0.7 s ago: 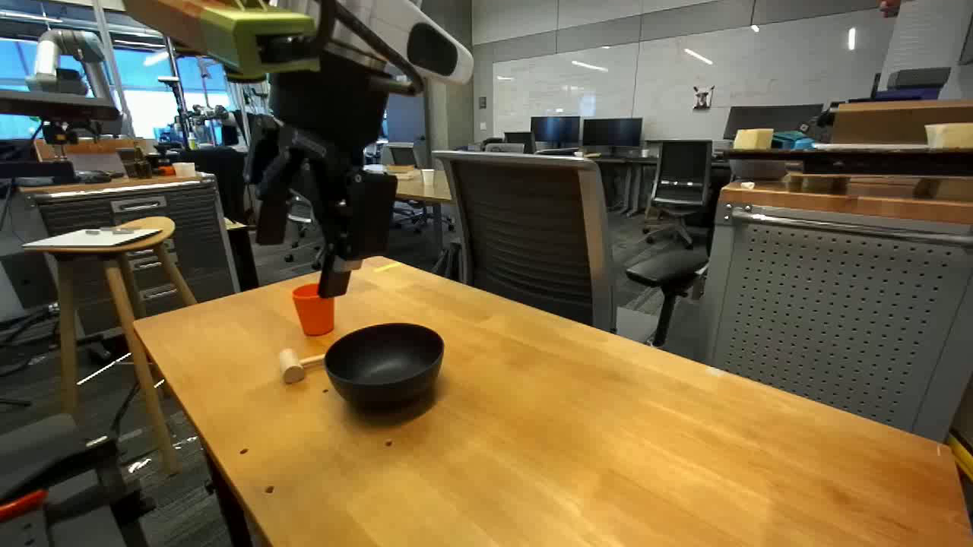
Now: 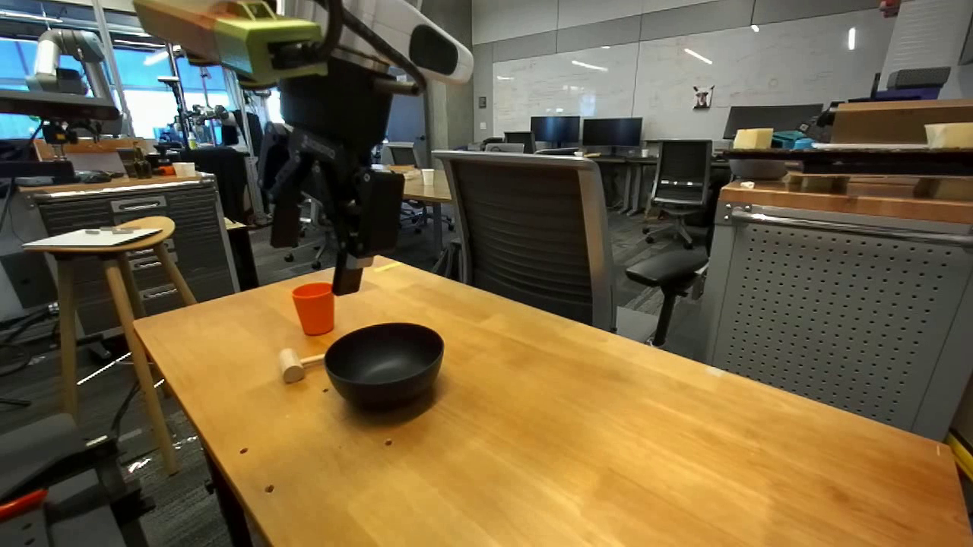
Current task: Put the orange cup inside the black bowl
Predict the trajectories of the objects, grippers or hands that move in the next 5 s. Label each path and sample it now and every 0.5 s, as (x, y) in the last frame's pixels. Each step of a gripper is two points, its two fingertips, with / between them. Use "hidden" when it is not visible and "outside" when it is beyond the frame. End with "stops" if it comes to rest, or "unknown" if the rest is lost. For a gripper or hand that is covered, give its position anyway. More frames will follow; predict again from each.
orange cup: (315, 308) (315, 308) (315, 308) (315, 308) (315, 308) (322, 311) (343, 295) (386, 222) (407, 269) (377, 336) (377, 354)
gripper: (342, 293)/(284, 251) (333, 303)/(279, 281) (332, 288)/(283, 280) (349, 289)/(303, 291) (353, 297)/(312, 302) (353, 320)/(337, 322) (361, 308)/(357, 309) (409, 231)/(405, 231) (434, 293)/(429, 293) (392, 366)/(389, 363) (398, 384)/(389, 378)

